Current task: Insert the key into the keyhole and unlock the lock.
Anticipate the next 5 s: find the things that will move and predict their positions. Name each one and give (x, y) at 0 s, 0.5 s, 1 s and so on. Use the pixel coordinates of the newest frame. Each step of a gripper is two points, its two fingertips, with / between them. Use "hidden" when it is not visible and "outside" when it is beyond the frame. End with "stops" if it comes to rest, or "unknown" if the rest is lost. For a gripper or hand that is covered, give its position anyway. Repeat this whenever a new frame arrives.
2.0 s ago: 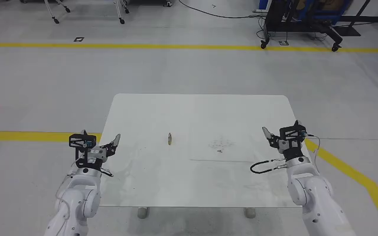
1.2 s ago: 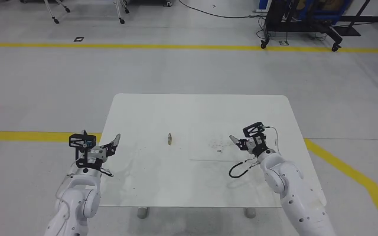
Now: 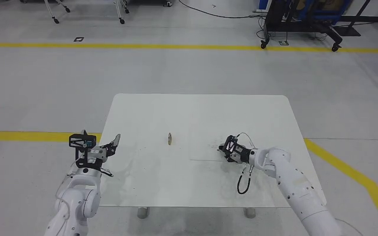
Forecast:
small silver key: (220, 151) (218, 150) (218, 150) (218, 150) (218, 150) (218, 150) (219, 147) (224, 140) (223, 133) (221, 125) (220, 118)
robot's left gripper: (85, 131)/(123, 136) (85, 131)/(123, 136) (85, 131)/(123, 136) (133, 119)/(165, 137) (187, 121)/(204, 149) (188, 127)/(205, 153) (189, 129)/(205, 155) (176, 103)/(201, 128) (175, 102)/(200, 127) (177, 103)/(203, 127) (189, 112)/(197, 110)
robot's right gripper: (218, 150)/(219, 148) (216, 150)/(217, 150) (217, 151)/(217, 151) (217, 151)/(217, 151) (217, 151)/(217, 151) (216, 151)/(216, 150) (217, 146)/(217, 146) (224, 139)/(224, 138) (222, 132)/(222, 132) (227, 116)/(227, 116) (222, 114)/(222, 114)

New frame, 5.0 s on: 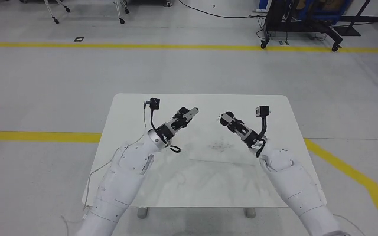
small silver key: (220, 118) (215, 118) (211, 119) (210, 119) (209, 118) (209, 120) (211, 135) (213, 147) (215, 150) (216, 151) (216, 146)
robot's left gripper: (189, 112)/(197, 110) (203, 118)/(210, 117) (208, 120)/(212, 121) (210, 122)/(211, 122) (209, 121)/(210, 121) (208, 119)/(208, 119) (210, 141)/(210, 141) (212, 150)/(212, 150) (213, 151)/(213, 152) (214, 151)/(214, 152) (208, 138)/(214, 143)
robot's right gripper: (222, 114)/(222, 114) (213, 116)/(213, 116) (213, 116)/(213, 116) (211, 117)/(211, 117) (214, 116)/(211, 117) (221, 116)/(211, 122) (220, 137)/(222, 126) (216, 148)/(216, 139) (215, 150)/(215, 145) (215, 151)/(214, 151) (217, 146)/(217, 146)

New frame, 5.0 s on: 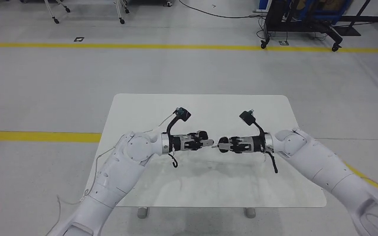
small silver key: (216, 146) (235, 128) (241, 120) (241, 120) (241, 120) (241, 120) (241, 120) (234, 113) (225, 104) (216, 95) (207, 101)
brass padlock: hidden hidden (169, 139) (169, 139) (170, 139) (172, 139) (181, 122) (190, 119) (197, 120) (204, 121) (202, 117)
robot's left gripper: (208, 138)/(214, 143) (188, 123)/(207, 137) (159, 131)/(185, 141) (160, 133)/(182, 140) (163, 135)/(180, 140) (172, 136)/(172, 136) (181, 121)/(181, 121) (181, 114)/(182, 114) (201, 121)/(201, 121) (203, 118)/(203, 118) (200, 113)/(200, 113)
robot's right gripper: (217, 146)/(217, 146) (236, 128)/(236, 128) (242, 120)/(242, 120) (242, 120)/(242, 120) (242, 120)/(242, 120) (242, 120)/(242, 120) (242, 120)/(242, 120) (242, 120)/(242, 120) (227, 107)/(227, 107) (217, 95)/(217, 95) (208, 99)/(208, 99)

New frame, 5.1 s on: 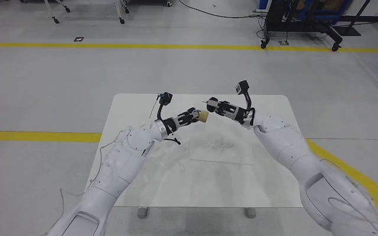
brass padlock: (201, 116) (198, 112) (195, 109) (193, 106) (194, 101) (194, 100) (196, 101) (197, 101) (199, 101) (198, 101) (196, 102)
robot's left gripper: (200, 113)/(200, 113) (197, 109)/(197, 109) (191, 104)/(192, 104) (192, 102)/(192, 102) (193, 96)/(193, 96) (192, 93)/(192, 93) (195, 96)/(195, 95) (196, 96)/(196, 96) (198, 96)/(198, 96) (198, 97)/(198, 97) (194, 96)/(193, 96)
robot's right gripper: (207, 101)/(207, 101) (210, 100)/(210, 100) (212, 100)/(212, 100) (209, 106)/(209, 106) (208, 105)/(208, 105) (205, 109)/(205, 109) (206, 107)/(206, 107) (206, 106)/(206, 106) (206, 106)/(206, 106) (206, 103)/(207, 106) (208, 103)/(211, 111)

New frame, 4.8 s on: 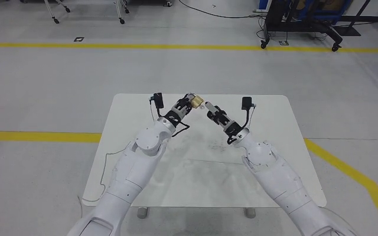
small silver key: (201, 106) (201, 107) (201, 108) (202, 107) (199, 103) (200, 104) (201, 106) (202, 108) (203, 110) (203, 109) (196, 112)
robot's left gripper: (195, 95)/(195, 94) (195, 101)/(194, 101) (197, 101)/(197, 101) (201, 103)/(201, 103) (195, 96)/(195, 96) (197, 96)/(197, 95) (200, 98)/(200, 98) (200, 99)/(200, 98) (202, 101)/(202, 101) (201, 100)/(201, 99) (197, 94)/(197, 94)
robot's right gripper: (207, 103)/(211, 110) (217, 100)/(212, 108) (209, 105)/(207, 106) (201, 104)/(201, 104) (207, 103)/(206, 105) (204, 109)/(197, 117) (204, 107)/(197, 114) (204, 107)/(199, 113) (203, 109)/(202, 111) (203, 110)/(203, 110) (207, 106)/(204, 109)

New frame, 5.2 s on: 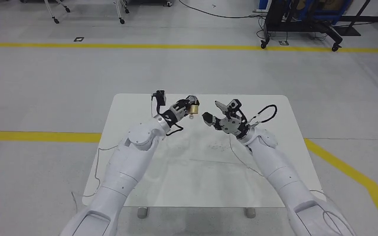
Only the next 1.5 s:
small silver key: (192, 115) (204, 136) (213, 152) (207, 151)
brass padlock: (194, 106) (203, 128) (210, 145) (204, 143)
robot's left gripper: (197, 97)/(197, 97) (212, 131)/(212, 131) (207, 139)/(214, 138) (184, 103)/(202, 94)
robot's right gripper: (218, 100)/(203, 116) (248, 88)/(232, 108) (249, 89)/(232, 109) (260, 83)/(240, 101)

